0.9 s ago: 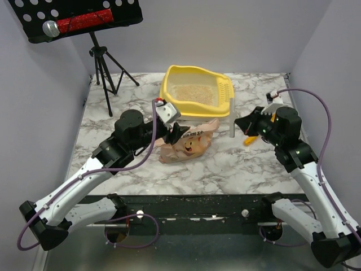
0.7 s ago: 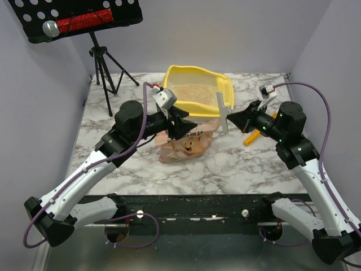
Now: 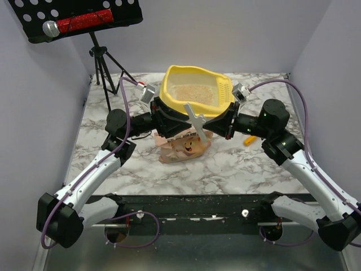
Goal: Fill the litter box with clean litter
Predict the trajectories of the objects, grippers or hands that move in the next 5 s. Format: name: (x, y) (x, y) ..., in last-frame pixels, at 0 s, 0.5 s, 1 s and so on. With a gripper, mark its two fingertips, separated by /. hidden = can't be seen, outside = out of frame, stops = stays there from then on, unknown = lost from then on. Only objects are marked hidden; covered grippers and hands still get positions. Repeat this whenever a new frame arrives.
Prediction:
grey bag clip: (196, 123) (195, 124) (192, 128) (190, 132) (190, 133) (191, 136) (191, 137) (190, 135) (198, 116) (203, 103) (200, 112)
robot's left gripper: (189, 116)/(191, 123) (188, 117)/(190, 124) (187, 115)/(189, 123) (187, 119)/(187, 119) (187, 121)/(187, 121) (188, 124)/(188, 124) (188, 126)/(188, 126) (188, 122)/(188, 131) (180, 114)/(187, 127) (177, 130)/(183, 141) (175, 135)/(179, 143)
robot's right gripper: (203, 125)/(203, 125) (205, 125)/(205, 125) (198, 131)/(198, 131) (197, 134)/(197, 134) (201, 138)/(205, 124) (196, 139)/(199, 125) (194, 141)/(195, 128) (194, 135)/(194, 135) (204, 114)/(204, 114) (210, 102)/(210, 102) (207, 109)/(207, 109)

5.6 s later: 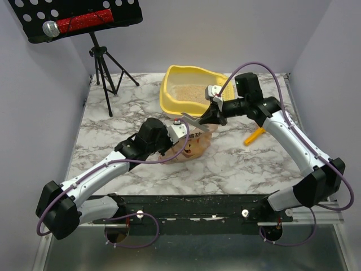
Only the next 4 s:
grey bag clip: (195, 123) (193, 126) (191, 129) (194, 130) (197, 133) (195, 134) (193, 135) stops
robot's left gripper: (173, 141)/(173, 141) (173, 140)/(173, 140) (173, 140)/(173, 140) (174, 140)/(174, 140) (174, 140)/(174, 140) (173, 141)/(173, 141) (172, 140)/(172, 140) (170, 137)/(172, 140) (161, 115)/(176, 130)
robot's right gripper: (199, 121)/(199, 121) (196, 124)/(196, 124) (194, 125)/(194, 125) (196, 128)/(196, 128) (201, 129)/(201, 129) (200, 135)/(200, 135) (201, 145)/(199, 128) (202, 123)/(209, 105) (209, 104)/(225, 93)

